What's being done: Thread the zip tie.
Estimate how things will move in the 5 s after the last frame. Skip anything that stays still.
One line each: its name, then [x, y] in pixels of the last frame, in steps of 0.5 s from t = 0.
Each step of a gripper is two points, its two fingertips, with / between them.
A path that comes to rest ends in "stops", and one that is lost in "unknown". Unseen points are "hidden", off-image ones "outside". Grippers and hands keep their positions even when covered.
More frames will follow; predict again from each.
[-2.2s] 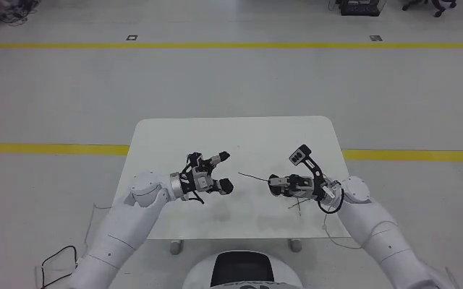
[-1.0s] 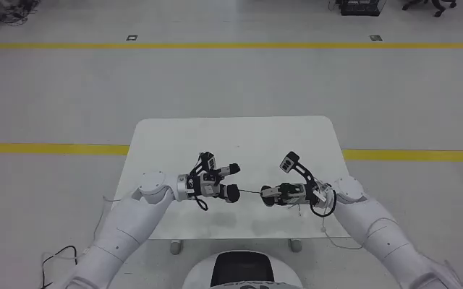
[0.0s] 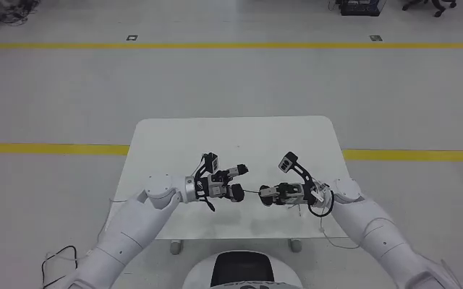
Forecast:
robot's left gripper: [242, 194]/[245, 167] [244, 197]/[248, 171] [245, 198]/[249, 173] [249, 195]/[252, 176] [252, 189]/[252, 188] [252, 195]/[253, 188] [253, 196]/[254, 191] stops

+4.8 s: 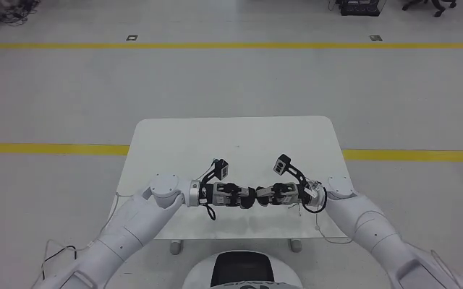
black zip tie: [242, 194] [242, 194] [241, 194] [239, 193] [236, 189] [229, 182] [217, 174] [216, 173] stops
robot's left gripper: [254, 198]/[256, 194] [255, 197]/[256, 194] [255, 196]/[255, 195] [253, 194]/[253, 194] [250, 190]/[250, 190] [245, 184]/[245, 184] [227, 170]/[227, 170] stops
robot's right gripper: [255, 194]/[255, 194] [254, 194]/[254, 195] [254, 194]/[254, 195] [258, 189]/[255, 195] [277, 178]/[262, 200] [277, 178]/[262, 200] [277, 178]/[262, 200] [263, 182]/[274, 199] [264, 195]/[284, 206] [283, 196]/[306, 190] [291, 211]/[309, 192]

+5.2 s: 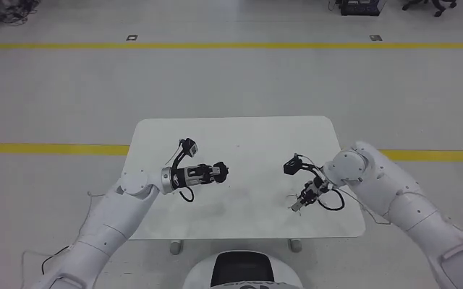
robot's right gripper: [292, 210]/[310, 190] [299, 208]/[312, 174] [295, 212]/[302, 175] [298, 211]/[306, 175] [302, 207]/[307, 183] [297, 206]/[300, 187] [293, 212]/[298, 194] [293, 213]/[297, 197] [293, 213]/[297, 198] [293, 210]/[295, 201] [294, 206]/[294, 205]

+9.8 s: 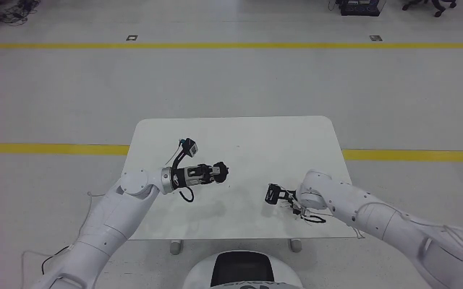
black zip tie: [297, 208] [297, 208] [297, 208] [297, 207] [297, 207] [297, 207] [297, 207] [296, 207] [296, 209] [297, 211] [301, 217]

